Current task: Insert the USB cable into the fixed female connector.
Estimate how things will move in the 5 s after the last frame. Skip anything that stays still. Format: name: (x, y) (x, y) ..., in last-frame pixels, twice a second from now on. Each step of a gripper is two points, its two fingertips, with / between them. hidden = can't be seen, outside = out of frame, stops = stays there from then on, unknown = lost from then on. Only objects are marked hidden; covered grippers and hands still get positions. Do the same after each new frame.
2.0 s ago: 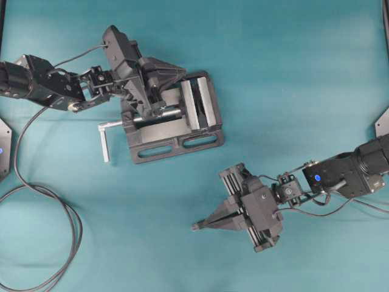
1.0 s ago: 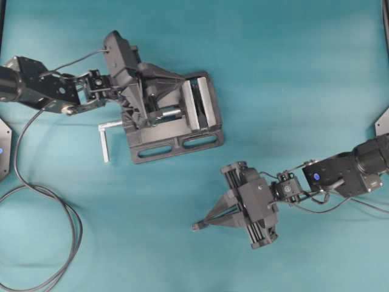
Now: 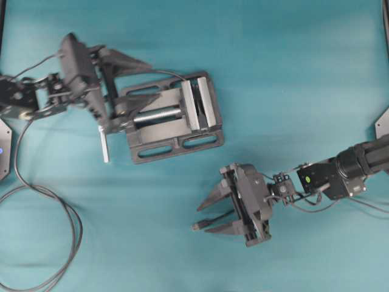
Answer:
black USB cable plug: (201, 225) (201, 225) (201, 224) (201, 224) (201, 225) (202, 223) (204, 218) (204, 208) (208, 188) (207, 165) (213, 152)
robot's left gripper: (152, 63)/(164, 99) (123, 79)/(132, 119) (53, 74)/(53, 119) (52, 98)/(54, 140) (54, 105)/(53, 149) (54, 107)/(53, 150) (54, 107)/(53, 150) stops
robot's right gripper: (205, 233)/(196, 206) (207, 234)/(198, 207) (206, 232)/(200, 212) (207, 238)/(201, 221) (207, 238)/(202, 222) (207, 234)/(203, 224) (206, 223)/(204, 213) (202, 213)/(202, 202) (208, 193)/(211, 183) (203, 167)/(210, 160) (208, 154)/(218, 150)

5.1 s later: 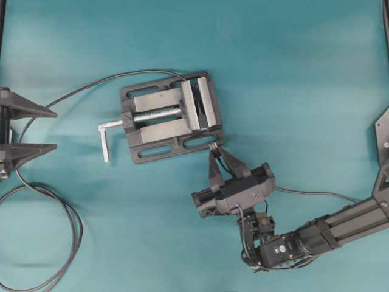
black USB cable plug: (215, 150) (215, 150) (212, 149) (208, 145) (208, 139) (207, 136) (206, 136) (206, 135) (205, 133) stops
robot's right gripper: (210, 153)/(220, 149) (211, 154)/(221, 150) (207, 156)/(217, 153) (204, 147)/(214, 145) (203, 141)/(214, 139) (203, 138)/(214, 136) (202, 138)/(212, 136) (202, 136)/(212, 135) (201, 135)/(212, 133) (203, 130)/(213, 128) (199, 127)/(210, 125)

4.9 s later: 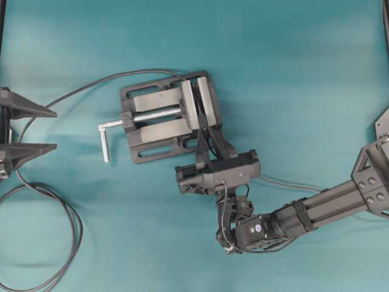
robot's right gripper: (200, 127)/(210, 125) (199, 126)/(209, 124) (199, 126)/(209, 123) (200, 125)/(211, 123) (200, 125)/(211, 123) (198, 126)/(209, 124) (195, 126)/(211, 123) (194, 125)/(211, 122) (195, 126)/(212, 123) (194, 130)/(211, 127) (194, 139)/(211, 135)

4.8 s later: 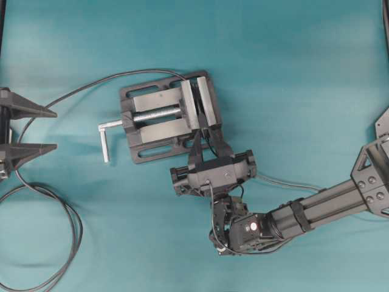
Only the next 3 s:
robot's right gripper: (193, 135)/(210, 131) (195, 147)/(212, 142) (195, 150)/(227, 141) (208, 161)/(238, 145) (240, 153)/(266, 133) (273, 150)/(291, 124) (330, 131)/(334, 99)

